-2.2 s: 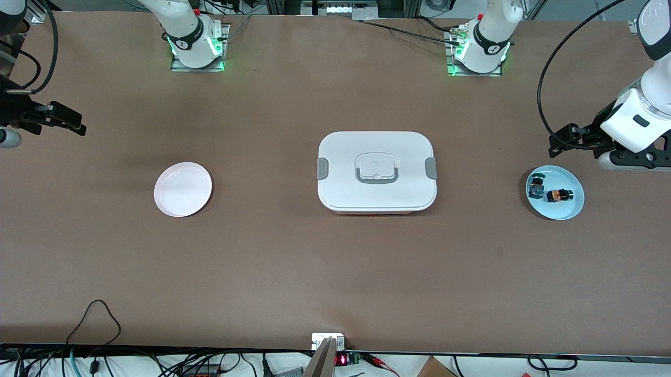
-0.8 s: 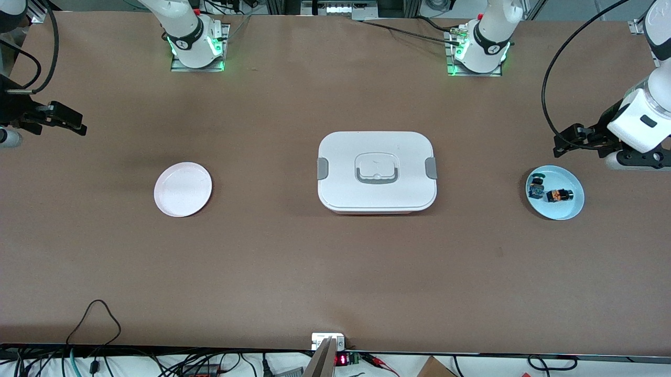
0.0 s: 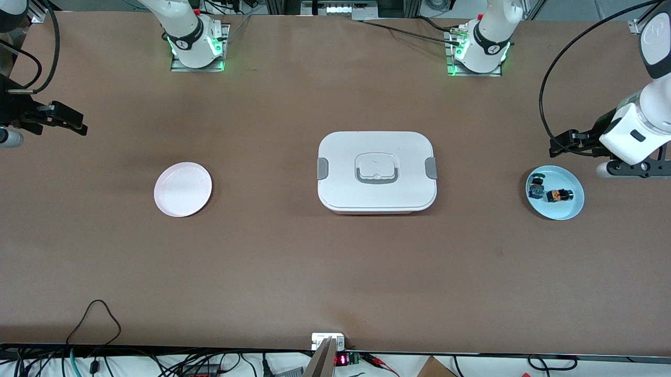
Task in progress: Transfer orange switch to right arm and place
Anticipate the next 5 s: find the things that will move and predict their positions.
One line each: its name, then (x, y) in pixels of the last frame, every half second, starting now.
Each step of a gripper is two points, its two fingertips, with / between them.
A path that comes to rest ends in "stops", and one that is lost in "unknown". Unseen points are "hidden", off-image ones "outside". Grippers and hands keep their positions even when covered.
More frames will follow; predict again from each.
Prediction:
orange and black switch: (560, 195) (560, 195) (560, 195) (560, 195) (560, 195) (560, 195) (560, 195) (562, 194) (553, 189) (487, 169) (407, 132)
robot's left gripper: (551, 154)/(591, 154) (569, 166)/(606, 162) (564, 202)/(598, 201) (555, 203)/(584, 202) (552, 198)/(579, 196) (547, 197)/(574, 195) (545, 195)/(570, 193) (552, 199)/(574, 198) (553, 187)/(577, 187) (480, 168)/(503, 174) (397, 126)/(416, 139)

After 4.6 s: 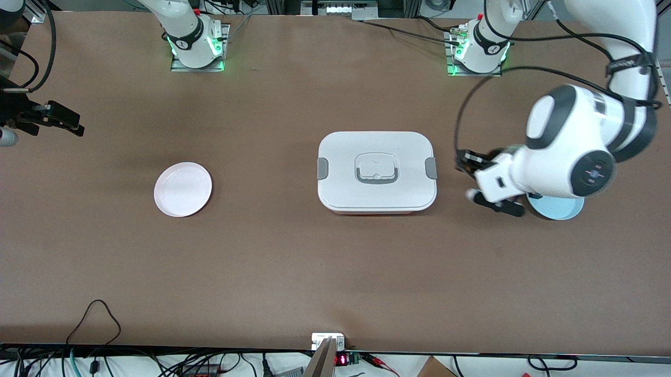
orange and black switch: (463, 160) (388, 123) (341, 124) (294, 125) (266, 124) stops
robot's left gripper: (455, 157)/(478, 165) (379, 116)/(396, 130) (341, 99)/(349, 126) (292, 107)/(293, 140) (254, 108)/(259, 139) (256, 113)/(261, 144) stops
robot's right gripper: (37, 132)/(78, 133) (48, 134)/(88, 134) (116, 144)/(141, 140) (173, 147)/(181, 142) (205, 140)/(200, 141) (241, 130)/(237, 136) (259, 119)/(257, 123) (259, 115)/(257, 119) (261, 119)/(256, 123) (265, 119)/(260, 120) (269, 118)/(266, 119)

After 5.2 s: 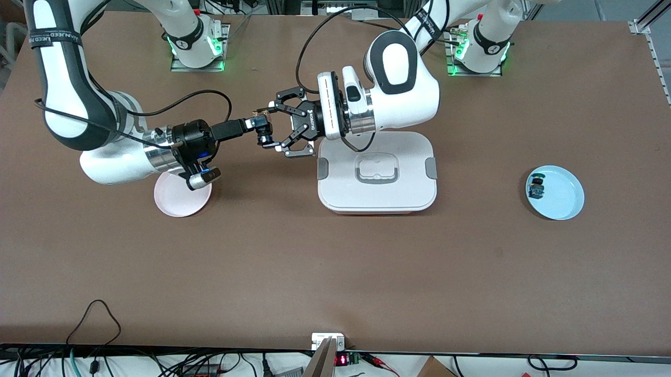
orange and black switch: (264, 129) (264, 128) (258, 132) (237, 140) (209, 148) (182, 151) (160, 161) (157, 177) (167, 185) (173, 187) (179, 187)
robot's left gripper: (257, 115)/(262, 146) (260, 110)/(266, 151) (259, 109)/(265, 150) (262, 111)/(268, 152) (273, 107)/(274, 150) (306, 100)/(301, 143) (335, 89)/(330, 129) (371, 99)/(386, 132) (437, 140)/(463, 168) (502, 169)/(539, 191) (541, 176)/(584, 181)
robot's right gripper: (269, 118)/(266, 118) (269, 118)/(267, 118) (267, 121)/(264, 120) (245, 135)/(242, 133) (216, 141)/(216, 137) (183, 145)/(187, 138) (151, 161)/(158, 151) (148, 184)/(154, 172) (162, 193)/(166, 181) (160, 196)/(162, 184) (168, 195)/(171, 184)

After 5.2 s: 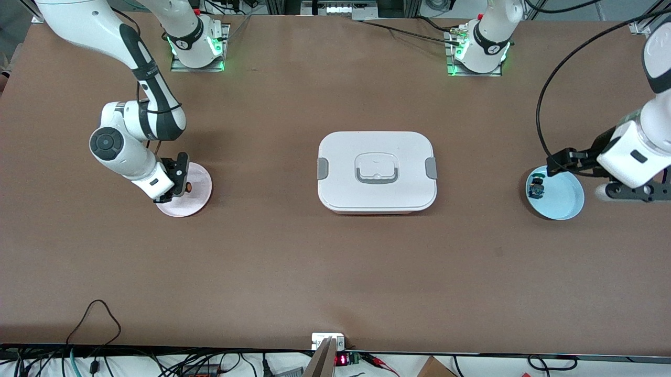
robot's left gripper: (549, 172)/(591, 173) (562, 144)/(605, 143) (568, 147)/(610, 146) stops
robot's right gripper: (172, 195)/(175, 184) (177, 195)/(179, 182) (160, 200)/(166, 173) (136, 209)/(151, 178) (115, 200)/(144, 177) (121, 164)/(154, 157) (82, 158)/(121, 156) (22, 147)/(63, 152) (34, 147)/(73, 152) stops

